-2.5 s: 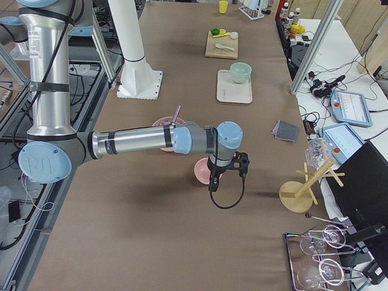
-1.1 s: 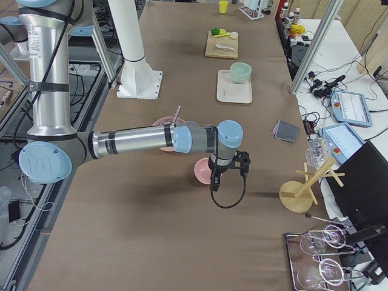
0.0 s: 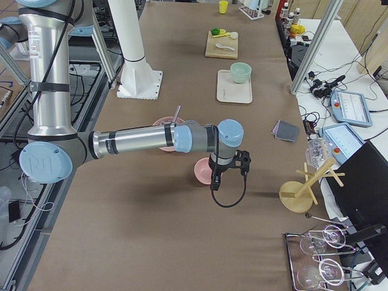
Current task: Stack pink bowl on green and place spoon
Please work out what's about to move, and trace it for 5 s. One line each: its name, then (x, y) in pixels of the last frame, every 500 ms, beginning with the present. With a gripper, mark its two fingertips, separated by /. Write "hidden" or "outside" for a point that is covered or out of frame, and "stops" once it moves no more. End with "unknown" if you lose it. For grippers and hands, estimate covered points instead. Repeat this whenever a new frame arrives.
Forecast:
small pink bowl: (208, 171) (208, 171) (208, 171) (208, 171) (208, 171) (208, 171) (208, 171) (208, 171) hidden (224, 142) (236, 127)
robot's left gripper: outside outside outside outside outside (230, 1)/(229, 6) (229, 8)/(228, 12) (229, 11)/(228, 15) (230, 11)/(229, 15) (230, 22)/(228, 26) (228, 34)/(225, 39)
robot's right gripper: (214, 168)/(213, 187) (214, 167)/(213, 187) (215, 166)/(213, 186) (217, 165)/(215, 184) (231, 162)/(233, 181) (227, 162)/(229, 181) (213, 169)/(215, 187) (210, 178)/(211, 191) (211, 179)/(211, 179) (221, 162)/(221, 163) (237, 142)/(237, 143)

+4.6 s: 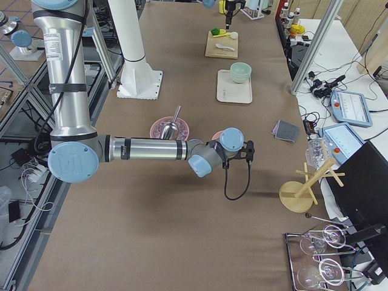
small pink bowl: (224, 142) (240, 121) (245, 112) (249, 104) (248, 104) (248, 103) (248, 103) (247, 101) (246, 91) (244, 80) (242, 69)
white spoon: (224, 47) (224, 47) (224, 47) (224, 47) (224, 47) (224, 47) (224, 47) (224, 47) (226, 44) (228, 40) (230, 36)
robot's left gripper: (229, 26)/(226, 30) (228, 36)/(225, 41) (229, 42)/(227, 46) (230, 43)/(227, 48) (229, 44)/(227, 49) (229, 45)/(226, 50) (228, 47)/(226, 51) (226, 49)/(225, 51) (226, 49)/(225, 50) (230, 39)/(230, 40) (231, 37)/(231, 37)
robot's right gripper: (225, 157)/(225, 158) (240, 137)/(240, 137) (247, 124)/(247, 125) (248, 121)/(248, 122) (248, 120)/(248, 121) (248, 120)/(248, 120) (247, 119)/(247, 120) (247, 118)/(247, 119) (247, 115)/(247, 115) (246, 94)/(246, 95) (240, 76)/(240, 77)

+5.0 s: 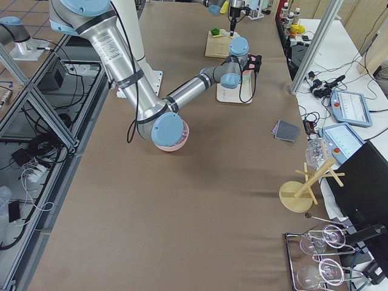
small pink bowl: (242, 69) (243, 64) (245, 59) (246, 57) (246, 57) stops
white spoon: (230, 36) (229, 40) (229, 45) (229, 47) (229, 47) (228, 47) (228, 47) (228, 47) (228, 47) (228, 47) (229, 43)
robot's left gripper: (231, 37)/(231, 37) (231, 37)/(231, 37) (231, 37)/(231, 37) (231, 37)/(231, 37) (231, 38)/(231, 38) (233, 40)/(233, 41) (228, 40)/(229, 46) (224, 44)/(225, 50) (224, 46)/(224, 50) (224, 46)/(224, 50) (225, 45)/(225, 47)
robot's right gripper: (240, 75)/(240, 76) (244, 68)/(244, 68) (246, 64)/(246, 64) stops

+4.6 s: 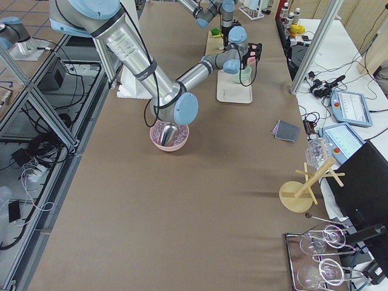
small pink bowl: (245, 59) (243, 60) (241, 61) (240, 63) (240, 66) stops
white spoon: (228, 47) (230, 42) (232, 36) (234, 32) (235, 32) (239, 36) (249, 48) (249, 59) (246, 66) stops
robot's left gripper: (224, 47)/(224, 50) (226, 42)/(226, 44) (228, 32)/(229, 34) (228, 32)/(229, 33) (229, 32)/(229, 33) (234, 34)/(235, 35) (244, 51)/(245, 52) (243, 59)/(244, 60) (240, 61)/(241, 63) (243, 45)/(243, 49) (243, 15)/(240, 20)
robot's right gripper: (245, 65)/(245, 66) (245, 64)/(245, 65) (242, 67)/(242, 68) (241, 66)/(241, 67) (242, 67)/(241, 71) (244, 65)/(242, 77) (247, 79)/(248, 93) (249, 88)/(251, 101) (250, 91)/(252, 104) (251, 100)/(253, 113) (250, 119)/(251, 134)

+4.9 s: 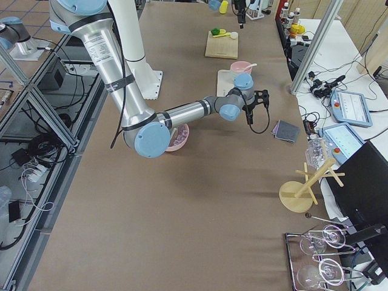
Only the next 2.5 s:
robot's left gripper: (243, 20)/(241, 25) (238, 2)/(235, 7) (230, 2)/(228, 8) (224, 2)/(222, 8) (223, 1)/(222, 7) outside/(219, 1)
robot's right gripper: (250, 113)/(251, 127) (243, 153)/(245, 170) (226, 176)/(227, 195) (220, 173)/(220, 193) (218, 175)/(218, 195) (217, 176)/(217, 197)

